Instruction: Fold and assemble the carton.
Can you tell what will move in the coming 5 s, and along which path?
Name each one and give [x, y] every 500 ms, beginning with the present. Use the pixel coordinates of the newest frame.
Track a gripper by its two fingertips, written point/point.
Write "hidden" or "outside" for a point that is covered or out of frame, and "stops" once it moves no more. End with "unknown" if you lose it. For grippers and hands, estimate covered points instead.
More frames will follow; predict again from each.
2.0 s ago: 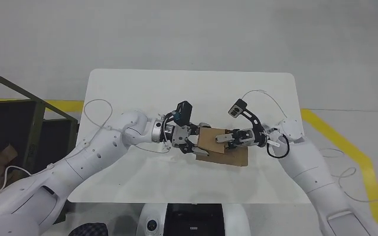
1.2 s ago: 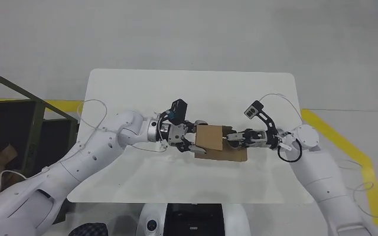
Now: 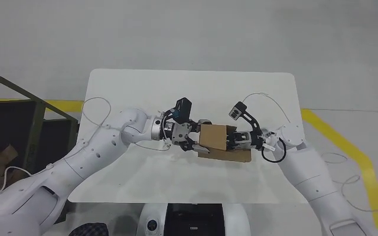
robot's right gripper: [211, 141]/[211, 141] [208, 142]/[207, 142] [206, 143]/[206, 143] [207, 145]/[206, 145] [202, 144]/[202, 145] [207, 143]/[207, 143] [200, 146]/[200, 146] [206, 143]/[206, 143] [205, 143]/[205, 143] [201, 145]/[201, 145] [200, 144]/[200, 144]

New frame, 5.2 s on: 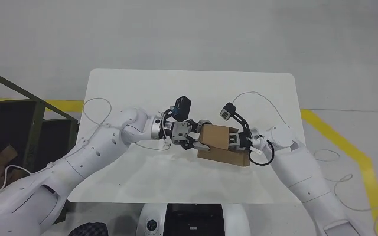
brown cardboard carton: [221, 145] [219, 143] [216, 137] [212, 136] [207, 135] [207, 136] [209, 138] [211, 140] stops
robot's left gripper: [212, 128]/[210, 149] [210, 126]/[208, 147] [206, 124]/[204, 145] [201, 122]/[200, 144] [192, 122]/[191, 146] [195, 124]/[194, 148] [199, 127]/[196, 151] stops
robot's right gripper: [200, 143]/[200, 143] [205, 139]/[205, 139] [217, 131]/[217, 131] [230, 125]/[230, 125] [240, 140]/[240, 140] [220, 150]/[220, 150] [216, 146]/[216, 146] [218, 141]/[218, 141] [230, 116]/[230, 116] [219, 118]/[219, 118] [215, 131]/[215, 131]

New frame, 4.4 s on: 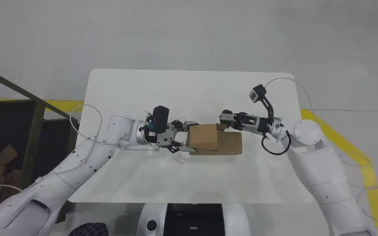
robot's right gripper: [219, 116]/[219, 116] [218, 129]/[218, 129] [213, 131]/[213, 131] [246, 124]/[246, 124] [233, 141]/[233, 141] [228, 141]/[228, 142] [220, 140]/[220, 140] [220, 137]/[220, 137] stops

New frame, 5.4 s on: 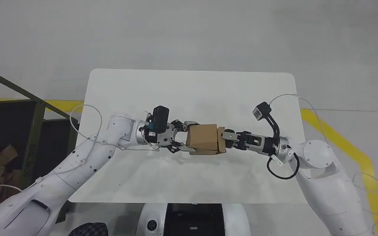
robot's right gripper: [222, 134]/[221, 136] [218, 135]/[218, 136] [217, 131]/[217, 133] [219, 132]/[218, 136] [221, 139]/[220, 141] [219, 148]/[219, 148] [219, 144]/[219, 144] [219, 138]/[219, 139] [219, 141]/[218, 142] [220, 147]/[220, 147] [217, 148]/[217, 148]

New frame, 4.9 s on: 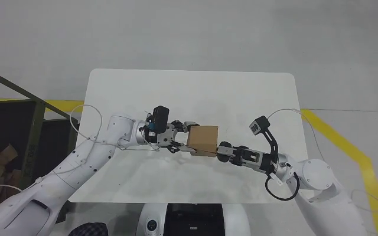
brown cardboard carton: [203, 141] [203, 140] [202, 141] [203, 141] [203, 141] [197, 140] [191, 138] stops
robot's left gripper: [199, 127]/[197, 151] [199, 127]/[197, 151] [199, 127]/[197, 151] [199, 127]/[197, 151] [199, 127]/[197, 151] [190, 122]/[191, 143] [187, 127]/[189, 146] [181, 119]/[183, 153] [155, 100]/[164, 134] [129, 87]/[146, 118] [107, 78]/[128, 104]
robot's right gripper: [216, 149]/[216, 149] [225, 143]/[225, 144] [218, 144]/[218, 144] [235, 140]/[235, 140] [236, 143]/[236, 143] [237, 143]/[237, 143] [236, 144]/[236, 144] [230, 143]/[230, 143] [242, 116]/[242, 116] [272, 96]/[272, 96] [286, 91]/[286, 91]

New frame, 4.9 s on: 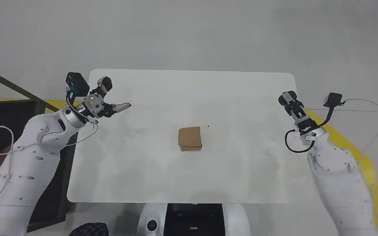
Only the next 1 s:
robot's left gripper: [110, 79]/[131, 106] [105, 77]/[126, 101] [105, 77]/[126, 101]
robot's right gripper: [283, 92]/[283, 92] [289, 88]/[289, 94] [290, 90]/[290, 97]

